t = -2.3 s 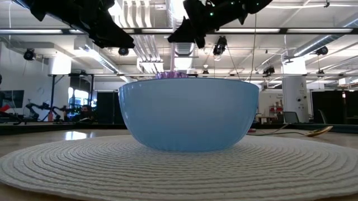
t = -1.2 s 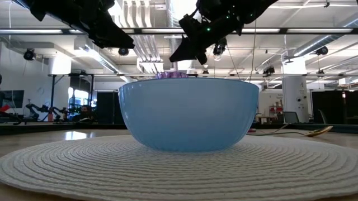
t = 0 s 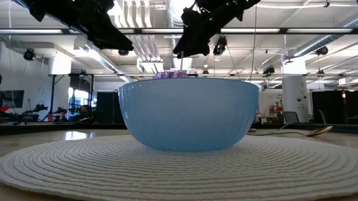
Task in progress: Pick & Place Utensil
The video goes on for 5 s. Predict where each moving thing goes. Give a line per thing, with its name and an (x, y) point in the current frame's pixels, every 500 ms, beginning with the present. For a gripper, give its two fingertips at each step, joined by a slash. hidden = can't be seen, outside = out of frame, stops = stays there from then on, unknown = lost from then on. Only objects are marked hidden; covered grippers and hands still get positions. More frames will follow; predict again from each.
pink straw: (180, 85) (180, 85) (180, 85) (179, 85) (178, 85) (178, 85) (177, 85) (170, 85) (142, 80) (114, 75) (96, 75)
purple tumbler: (172, 102) (172, 102) (172, 102) (172, 102) (172, 102) (172, 102) (172, 102) (164, 101) (137, 95) (111, 89) (93, 89)
robot's left gripper: (130, 46)/(130, 43) (133, 38)/(132, 34) (137, 38)/(135, 37) (148, 44)/(143, 43) (162, 51)/(154, 49) (162, 69)/(155, 69) (161, 81)/(154, 79) (158, 81)/(157, 81) (137, 64)/(137, 64) (106, 52)/(106, 52) (85, 57)/(84, 57)
robot's right gripper: (174, 52)/(178, 57) (182, 42)/(185, 47) (192, 23)/(194, 29) (218, 4)/(218, 11) (228, 2)/(227, 10) (229, 8)/(228, 16) (229, 9)/(228, 16) (228, 9)/(228, 16) (230, 10)/(229, 17) (233, 15)/(232, 22) (234, 20)/(233, 27)

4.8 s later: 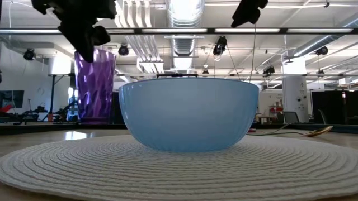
pink straw: (97, 73) (94, 79) (97, 81) (99, 82) (102, 82) stops
purple tumbler: (95, 86) (91, 93) (95, 96) (98, 98) stops
robot's left gripper: (89, 58)/(89, 58) (85, 63)/(84, 63) (92, 66)/(92, 66) (92, 72)/(91, 72) (92, 73)/(89, 72) (95, 73)/(85, 69) (97, 55)/(86, 49) (103, 26)/(91, 17) (108, 34)/(94, 23) (110, 22)/(96, 9) (99, 13)/outside
robot's right gripper: (234, 19)/(233, 26) (233, 20)/(232, 27) (233, 20)/(232, 27) (233, 20)/(232, 27) (233, 20)/(232, 27) (233, 20)/(232, 27) (234, 20)/(233, 28) (239, 34)/(239, 41) (270, 69)/(268, 74) (287, 92)/(280, 97) (285, 106)/(280, 107)

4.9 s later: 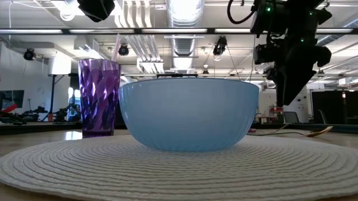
gold spoon with green handle: (293, 133) (293, 133) (294, 133) (293, 128) (290, 120) (288, 110) (288, 93) (283, 68) (262, 24) (222, 5) (206, 1)
robot's left gripper: (102, 15)/outside (89, 16)/outside (89, 16)/outside (89, 16)/outside (89, 16)/outside (89, 17)/outside (101, 7)/outside outside outside outside outside
robot's right gripper: (285, 104)/(279, 106) (292, 130)/(286, 128) (290, 138)/(286, 137) (287, 137)/(286, 137) (284, 128)/(284, 128) (279, 108)/(279, 109) (281, 96)/(281, 96) (278, 71)/(278, 71) (259, 19)/(258, 19) outside outside

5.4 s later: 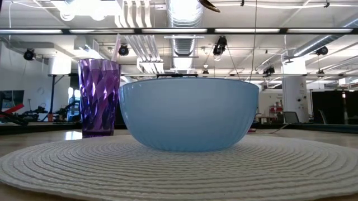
gold spoon with green handle: (199, 1) (193, 1) (188, 1) (186, 1) (185, 1) (173, 1) (160, 8) (155, 28) (158, 54) (158, 79) (157, 96)
robot's left gripper: outside outside outside outside outside outside outside outside (135, 19)/(135, 19) (135, 43)/(135, 43) (135, 60)/(135, 60)

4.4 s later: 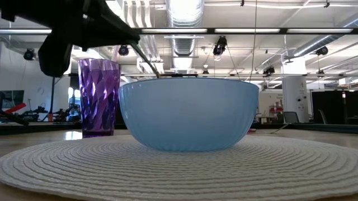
gold spoon with green handle: (158, 75) (157, 95) (156, 100) (157, 106) (166, 118) stops
robot's left gripper: (135, 38)/(135, 37) (135, 58)/(135, 58) (134, 66)/(135, 65) (134, 71)/(136, 70) (130, 80)/(138, 71) (123, 57)/(133, 45) (120, 0)/outside outside outside outside outside
robot's right gripper: outside outside outside outside outside outside (256, 8)/(258, 10) (260, 55)/(263, 57) (256, 89)/(258, 90) (249, 113)/(251, 112) (250, 130)/(252, 128)

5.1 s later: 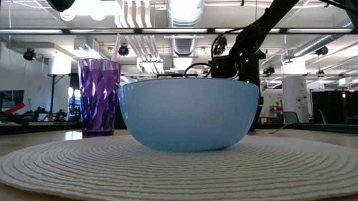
fork with red handle: (262, 131) (262, 131) (262, 131) (262, 118) (248, 68) (231, 24) (202, 9) (183, 11) (178, 11) (171, 12) (169, 25)
robot's left gripper: outside outside outside outside (106, 1)/outside (111, 3)/outside outside outside outside outside outside
robot's right gripper: (250, 131)/(252, 129) (254, 136)/(255, 135) (254, 134)/(254, 134) (254, 120)/(254, 120) (247, 76)/(247, 77) (227, 21)/(227, 22) outside/(196, 0) outside outside outside/(170, 0) outside/(189, 3)

